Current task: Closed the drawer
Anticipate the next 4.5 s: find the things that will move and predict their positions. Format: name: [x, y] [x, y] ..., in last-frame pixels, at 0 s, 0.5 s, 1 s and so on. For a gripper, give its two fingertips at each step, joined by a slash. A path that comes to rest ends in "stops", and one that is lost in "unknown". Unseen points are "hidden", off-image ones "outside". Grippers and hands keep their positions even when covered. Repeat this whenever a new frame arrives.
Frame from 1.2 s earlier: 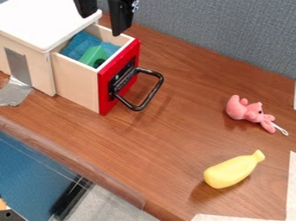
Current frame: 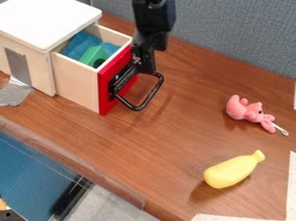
red-fronted wooden drawer with black handle: [104, 72] [104, 72] [104, 72] [93, 67] [75, 59] [61, 53] stops
black robot gripper: [147, 73]/[160, 50] [161, 94]/[177, 72] [162, 110]/[177, 88] [145, 111]/[159, 90] [123, 105]/[136, 84] [106, 99]/[118, 79] [105, 92]/[116, 71] [121, 85]/[131, 62] [122, 87]/[118, 60] [118, 90]/[99, 60]

